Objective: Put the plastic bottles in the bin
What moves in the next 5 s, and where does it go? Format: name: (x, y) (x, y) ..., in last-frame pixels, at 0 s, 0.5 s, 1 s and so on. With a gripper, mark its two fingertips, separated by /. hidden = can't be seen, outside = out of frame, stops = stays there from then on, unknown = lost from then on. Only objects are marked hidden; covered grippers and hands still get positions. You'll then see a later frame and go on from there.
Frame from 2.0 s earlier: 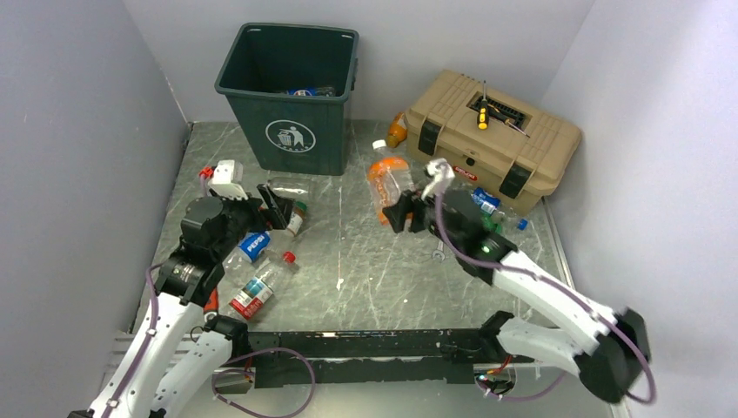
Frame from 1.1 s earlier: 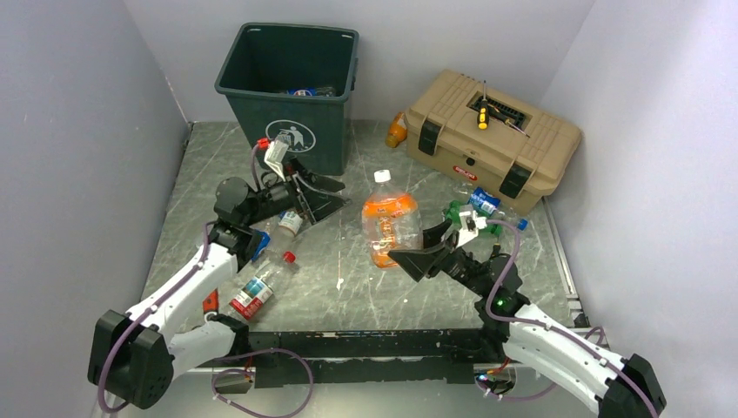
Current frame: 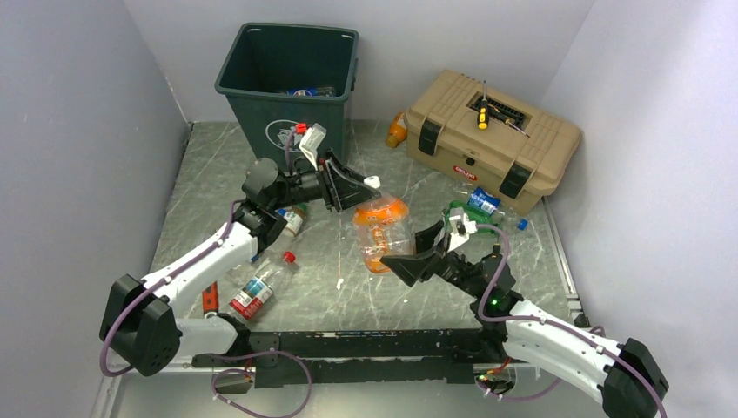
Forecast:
large clear bottle with orange label: (383, 230) (378, 228) (374, 230) (373, 233) (373, 235) (365, 224) (341, 182) (307, 122) (273, 62) (282, 75) (301, 81)
robot's left gripper: (379, 187)/(380, 193) (379, 190)/(380, 195) (376, 190)/(377, 197) (377, 187)/(379, 199) (382, 190)/(385, 204) (382, 193)/(385, 199) (334, 113)/(344, 122) outside (261, 17)/(273, 18) (284, 51)/(293, 52) (300, 52)/(307, 54)
robot's right gripper: (381, 257)/(388, 239) (377, 258)/(390, 234) (374, 247)/(383, 232) (373, 248)/(380, 235) (373, 250)/(380, 238) (370, 257)/(385, 233) (405, 239)/(428, 219) (407, 247)/(430, 238) (406, 250)/(428, 240) stops

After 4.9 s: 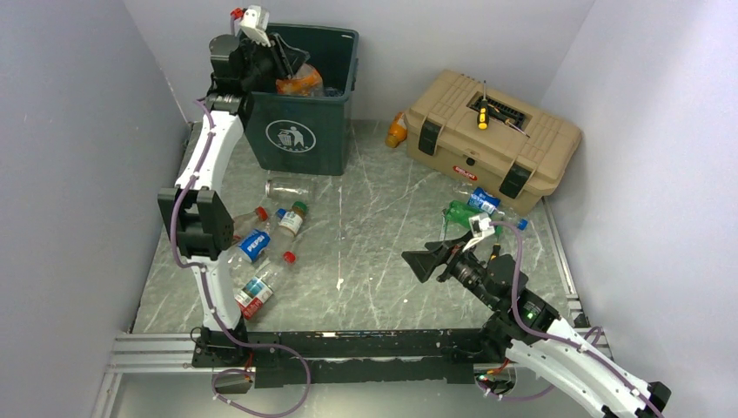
large clear bottle with orange label: (299, 81) (311, 81) (287, 78) (276, 74) (287, 86) stops
robot's left gripper: (301, 52)/(309, 54) (308, 53)/(315, 55) (286, 53)/(297, 56) (268, 52)/(279, 54) (275, 74)/(308, 82) (258, 23)/(303, 36) (287, 124)/(320, 137) (304, 181)/(330, 191) (308, 188)/(335, 198) stops
robot's right gripper: (403, 252)/(425, 243) (405, 252)/(427, 244) (405, 252)/(428, 244) (404, 252)/(427, 244) (407, 253)/(431, 245) (413, 246)/(438, 238) (433, 226)/(466, 233) (468, 217)/(489, 243) (472, 219)/(476, 249) (476, 212)/(475, 239) (476, 213)/(476, 227)

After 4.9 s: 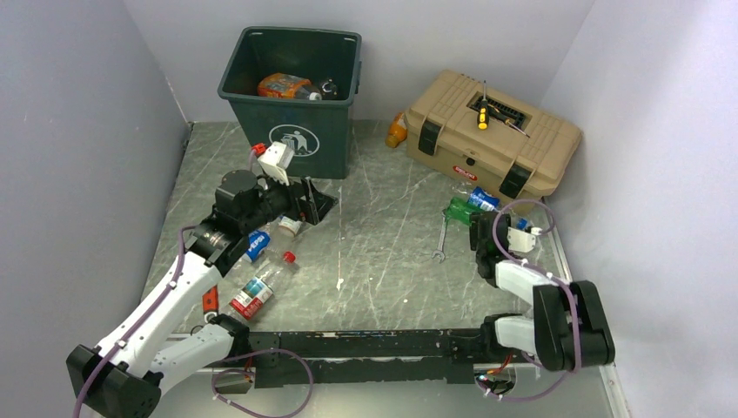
green plastic bottle: (472, 216) (473, 216) (472, 215) (468, 215) (465, 218) (429, 241) (396, 261) (381, 265) (371, 267) (371, 268) (372, 261)
robot's left gripper: (310, 188)/(336, 199) (310, 189)/(337, 199) (312, 191)/(339, 201) (313, 191)/(339, 202) (313, 191)/(339, 202) (309, 189)/(337, 200) (316, 192)/(342, 204) (356, 213)/(367, 224) (365, 227)/(377, 242) (365, 232)/(375, 244) (369, 237)/(373, 241)
robot's right gripper: (475, 212)/(476, 227) (476, 205)/(484, 230) (476, 216)/(479, 245) (478, 203)/(476, 225) (476, 210)/(476, 228) (433, 199)/(451, 204) (387, 253)/(403, 242) (363, 268)/(375, 249) (360, 264)/(372, 244) stops

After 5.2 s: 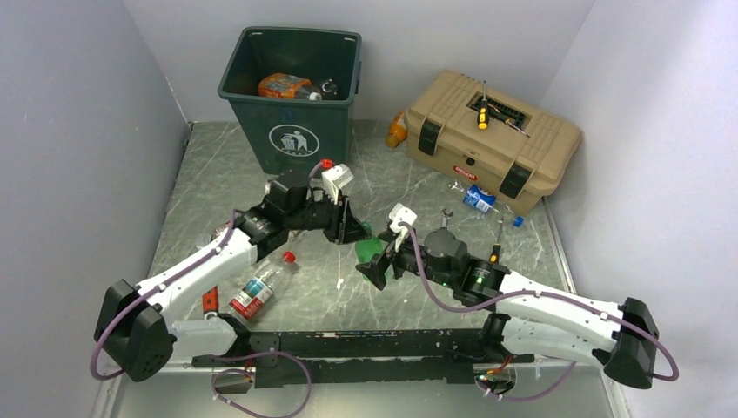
green plastic bottle: (370, 252) (329, 186) (280, 113) (257, 80) hidden hidden hidden hidden hidden hidden hidden
robot's left gripper: (366, 230)/(370, 234) (312, 95)/(323, 100) (242, 34)/(254, 34) (252, 70)/(262, 69) (251, 89)/(282, 84) (236, 40)/(279, 44) (287, 165)/(317, 174) (299, 194)/(326, 204) (306, 202)/(333, 213) (314, 207)/(340, 218) (314, 207)/(340, 218)
robot's right gripper: (356, 266)/(377, 236) (387, 246)/(412, 218) (386, 256)/(411, 234) (395, 248)/(421, 229) (399, 246)/(427, 229) (417, 217)/(453, 215) (460, 226)/(488, 244) (496, 229)/(517, 257) (509, 227)/(525, 256) (523, 223)/(525, 251) (521, 219)/(521, 244)

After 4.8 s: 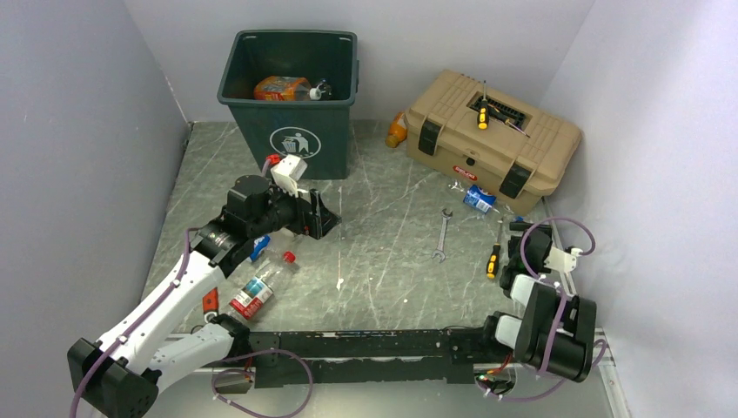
Pepsi bottle with blue cap: (484, 202) (484, 202) (480, 204) (469, 207) (467, 207) (466, 207) (461, 209) (458, 210) (454, 206) (430, 185) (396, 225)
robot's left gripper: (314, 207)/(340, 218) (315, 208)/(340, 219) (315, 208)/(340, 219) (315, 209)/(341, 220) (317, 210)/(343, 221) (318, 210)/(343, 222) (319, 211)/(344, 223) (319, 211)/(344, 223) (319, 211)/(344, 223) (311, 201)/(338, 213) (336, 187)/(349, 227)
robot's right gripper: (520, 221)/(520, 247) (521, 214)/(520, 235) (515, 220)/(515, 230) (518, 217)/(518, 220) (481, 206)/(484, 228) (463, 191)/(479, 213) (463, 209)/(491, 220) (450, 212)/(478, 220) (445, 219)/(461, 223) (424, 205)/(441, 203) (398, 244)/(408, 239)

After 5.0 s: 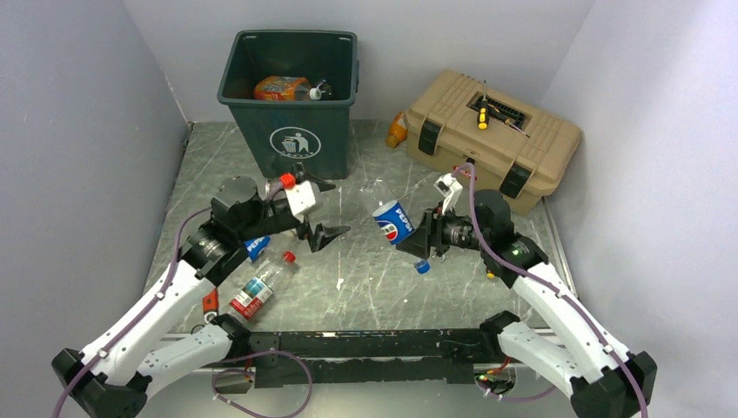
Pepsi bottle with blue cap: (395, 225) (399, 230) (398, 229) (397, 229) (399, 228) (397, 208) (399, 190) (403, 184) (411, 187) (418, 199) (411, 202)
robot's left gripper: (336, 187)/(350, 226) (364, 198)/(354, 232) (379, 180)/(363, 207) (389, 195)/(371, 217) (384, 196)/(373, 213) (362, 203)/(365, 227) (395, 203)/(399, 223) (402, 208)/(403, 224) (401, 210)/(404, 233) (367, 144)/(381, 184) (414, 155)/(425, 180)
robot's right gripper: (398, 244)/(408, 238) (401, 250)/(413, 246) (401, 254)/(413, 249) (396, 251)/(408, 245) (397, 245)/(419, 231) (455, 243)/(478, 214) (420, 224)/(436, 203) (396, 201)/(406, 183) (385, 196)/(390, 186) (404, 210)/(411, 199) (395, 215)/(402, 205)

